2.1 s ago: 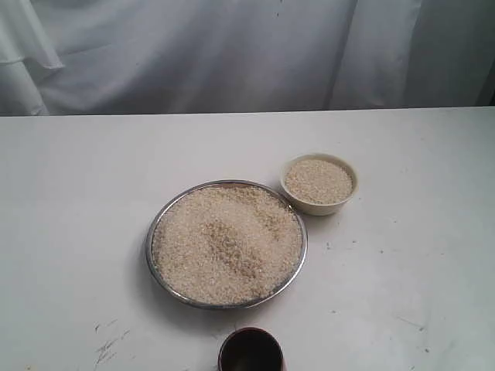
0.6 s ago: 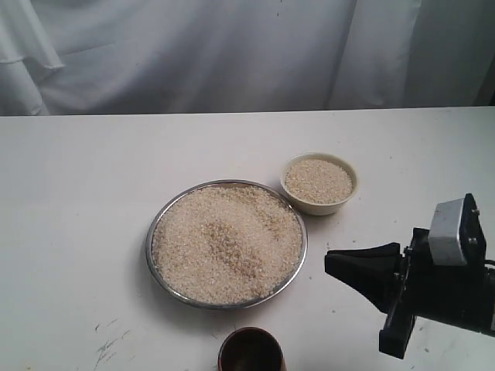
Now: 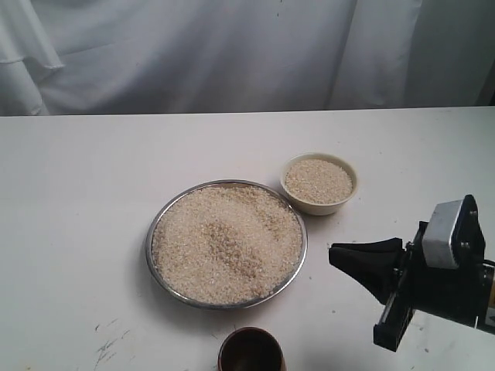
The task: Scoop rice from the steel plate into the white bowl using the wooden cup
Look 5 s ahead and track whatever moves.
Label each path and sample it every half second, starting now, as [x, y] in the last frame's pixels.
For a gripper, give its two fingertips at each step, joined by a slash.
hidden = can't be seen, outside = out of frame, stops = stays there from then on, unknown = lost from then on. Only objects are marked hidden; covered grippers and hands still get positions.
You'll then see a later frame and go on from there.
wooden cup: [251, 360] [251, 360] [251, 360] [251, 360] [251, 360] [251, 360] [251, 360] [251, 358] [248, 353] [246, 314] [247, 240]
robot's right gripper: [334, 252]/[334, 252] [317, 297]/[334, 255] outside/[309, 271] outside/[302, 293] outside/[269, 304] outside/[260, 310] outside/[253, 323] outside/[243, 320] outside/[242, 339] [247, 352]/[259, 288] [234, 276]/[253, 221]

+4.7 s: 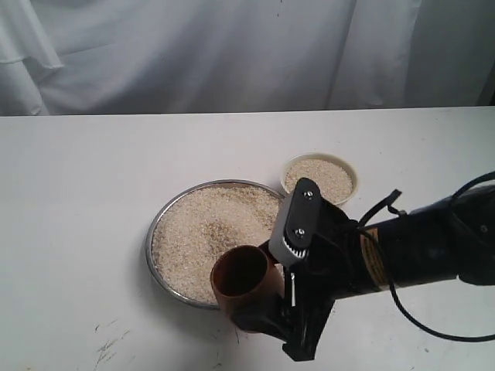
wooden cup: [247, 284] [247, 202] [249, 182] [250, 161] [244, 144] [252, 160] [244, 195] [229, 200] [225, 209] [224, 216] [226, 222]
robot's right gripper: [237, 318]/[255, 258] [237, 225]/[261, 176] [251, 193]/[279, 152] [239, 180]/[268, 143] [239, 152]/[270, 114] [262, 177]/[264, 124] [262, 212]/[231, 173] [249, 191]/[211, 166] [244, 217]/[203, 193] [247, 233]/[208, 203] [248, 250]/[211, 216]

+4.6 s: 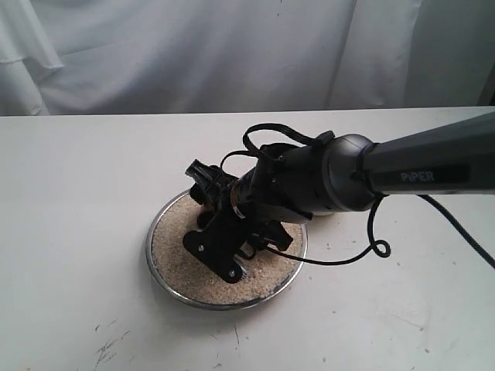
wooden cup: [224, 217] [226, 224] [228, 230] [230, 237] [226, 238] [223, 243] [219, 243] [218, 243] [214, 245] [210, 248] [222, 220]
steel plate of rice: [227, 245] [226, 249] [225, 254] [224, 258] [224, 260] [220, 263] [220, 263] [220, 263] [216, 265] stops
robot's right gripper: [247, 235]/[209, 205] [246, 255]/[210, 220] [242, 265]/[209, 224] [240, 269]/[213, 224] [234, 274]/[213, 226] [227, 276]/[208, 227] [219, 275]/[202, 225] [216, 274]/[205, 224] [209, 278]/[201, 228] [212, 273]/[206, 225] [218, 252]/[215, 206]

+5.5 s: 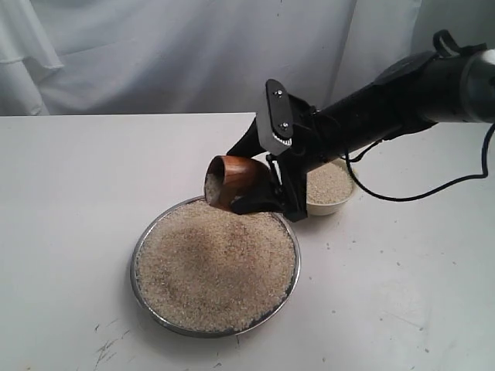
wooden cup: [237, 184] [295, 150] [345, 140] [346, 155] [345, 154] [345, 153] [331, 151] [330, 146] [324, 140] [324, 132] [318, 132]
robot's right gripper: [238, 204]/[237, 157] [292, 168]/[297, 127] [340, 160]/[348, 120] [343, 176]/[343, 132] [345, 176]/[334, 131] [358, 169]/[341, 126] [339, 171]/[315, 131] [347, 163]/[318, 126] [340, 154]/[307, 120] [342, 143]/[308, 108] [319, 157]/[310, 107]

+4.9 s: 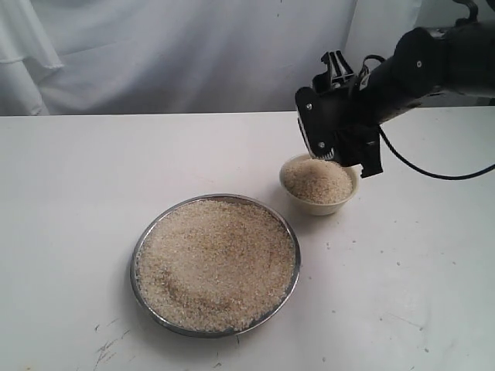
wooden cup: [331, 133] [268, 130] [248, 90] [245, 148] [220, 190] [206, 220] [221, 221] [272, 188] [332, 147] [341, 147] [336, 153]
robot's right gripper: [333, 153]/[317, 106] [264, 151]/[270, 102] [238, 113]/[253, 70] [247, 176]/[245, 123] [230, 214]/[200, 172] [223, 240]/[188, 204] [224, 251]/[214, 201] [238, 179]/[237, 131] [337, 152]/[337, 106] [348, 172]/[338, 127] [346, 170]/[325, 127]

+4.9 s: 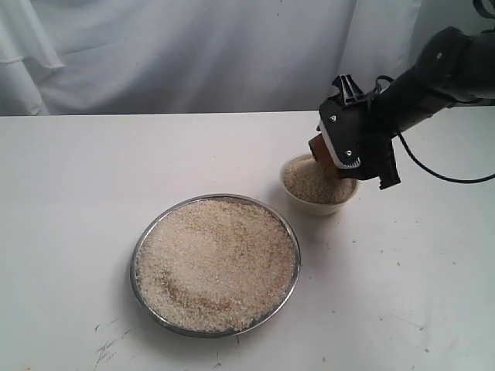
wooden cup: [336, 154] [334, 150] [331, 147] [325, 143] [320, 121] [293, 104] [312, 70] [329, 39] [336, 35] [356, 117] [364, 187]
robot's right gripper: [345, 172]/[326, 129] [350, 168]/[324, 128] [346, 161]/[313, 126] [343, 153]/[304, 125] [335, 148]/[307, 106] [270, 107]/[286, 63] [294, 55]/[326, 21] [321, 31]/[362, 14] [320, 38]/[366, 29] [335, 147]/[380, 126] [349, 171]/[394, 153]

